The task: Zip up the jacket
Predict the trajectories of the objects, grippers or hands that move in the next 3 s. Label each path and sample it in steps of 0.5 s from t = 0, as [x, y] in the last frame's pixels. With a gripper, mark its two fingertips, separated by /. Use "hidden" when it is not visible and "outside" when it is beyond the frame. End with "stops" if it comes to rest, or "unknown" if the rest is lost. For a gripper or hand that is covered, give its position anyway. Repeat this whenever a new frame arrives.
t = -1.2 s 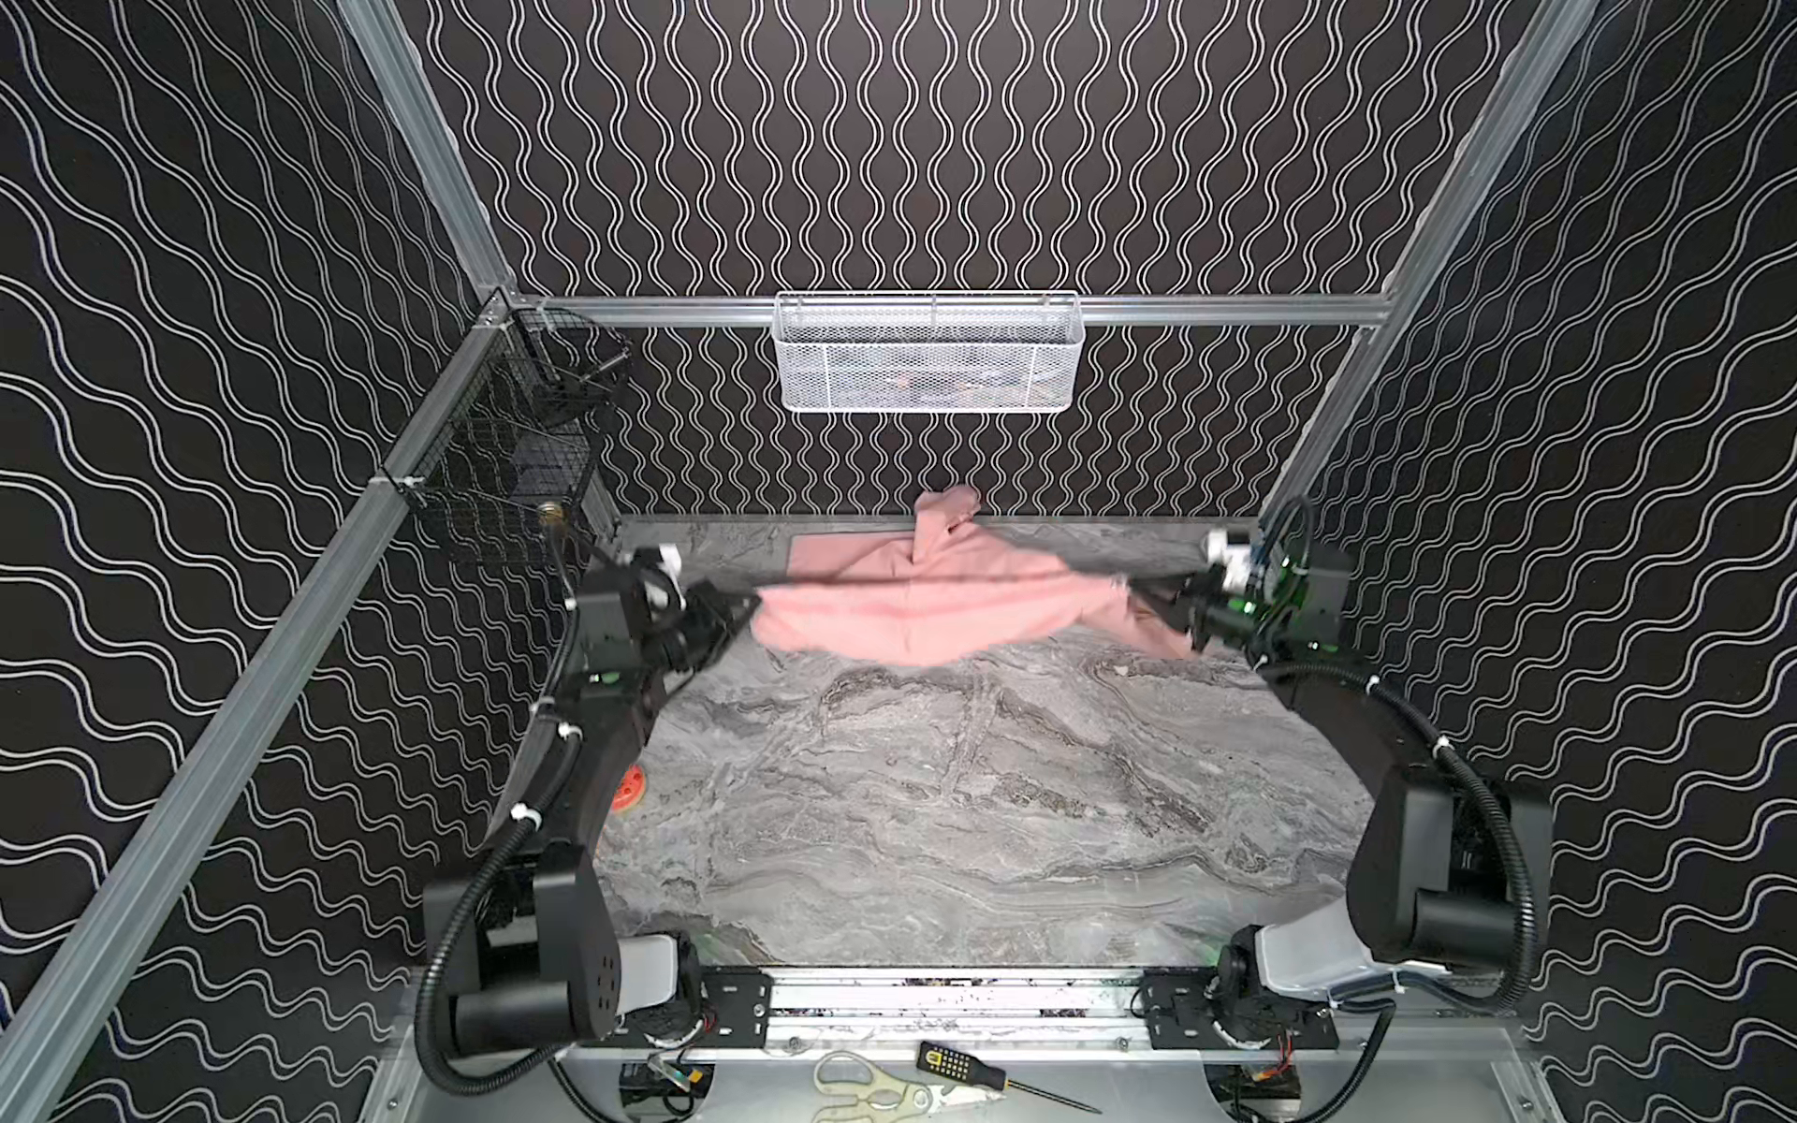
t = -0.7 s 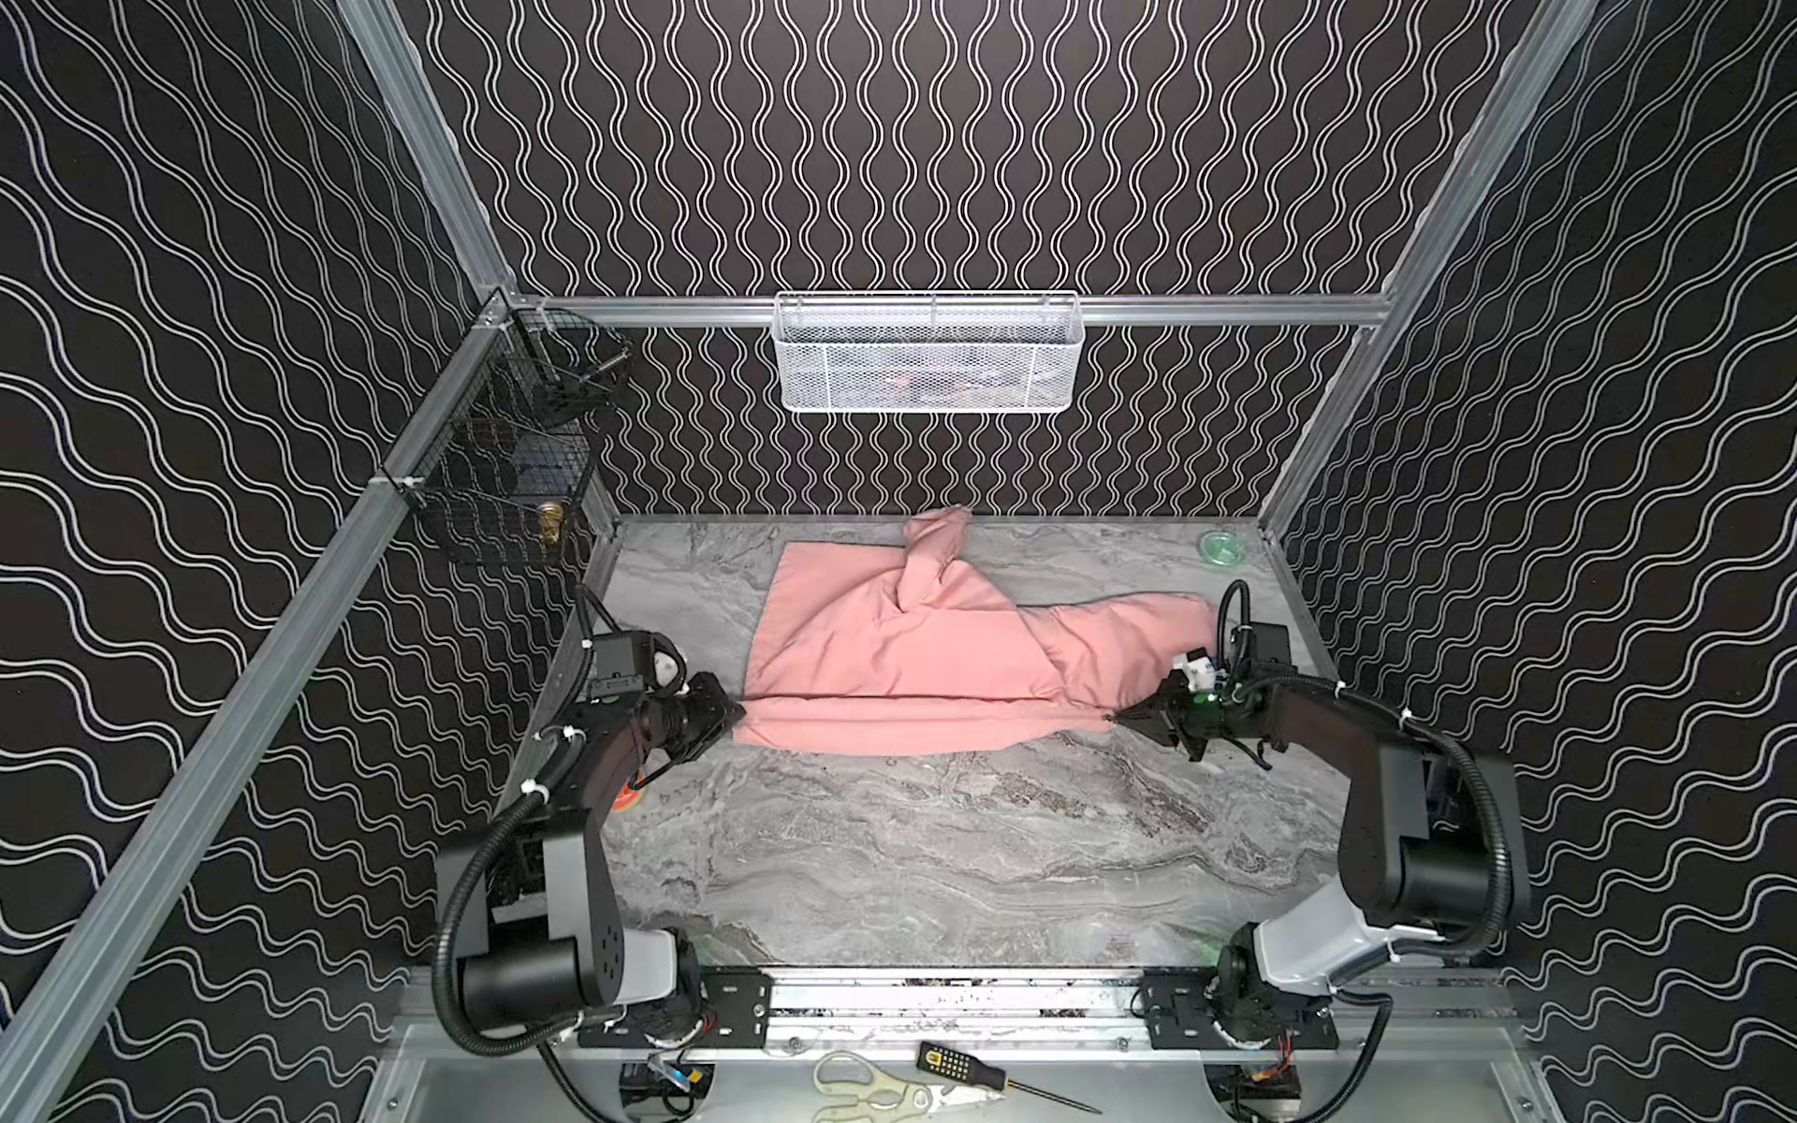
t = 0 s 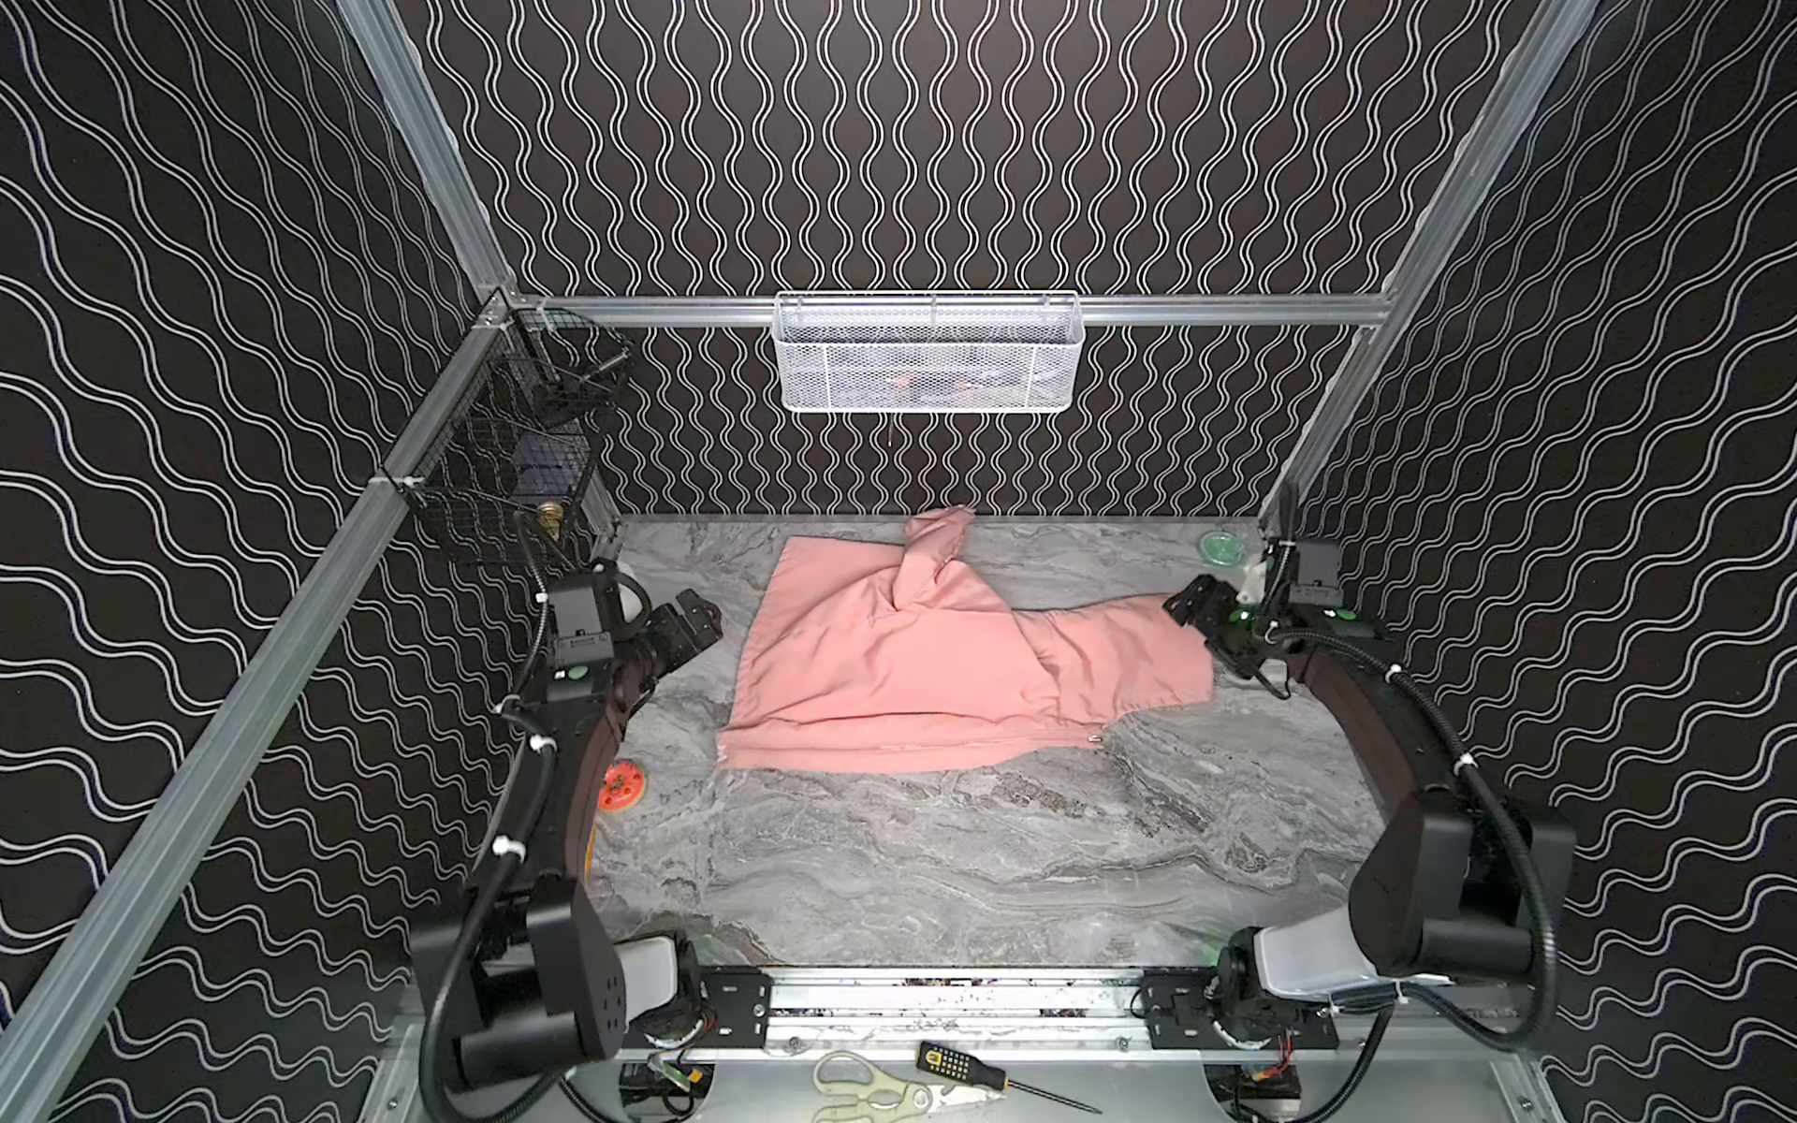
robot's left gripper: [666, 649]/[718, 611] [617, 504]/[674, 482] [653, 679]/[722, 668] [684, 700]/[750, 697] [687, 676]/[753, 674] stops
robot's right gripper: [1164, 608]/[1205, 641] [1243, 559]/[1305, 597] [1218, 676]/[1285, 707] [1177, 673]/[1245, 687] stops

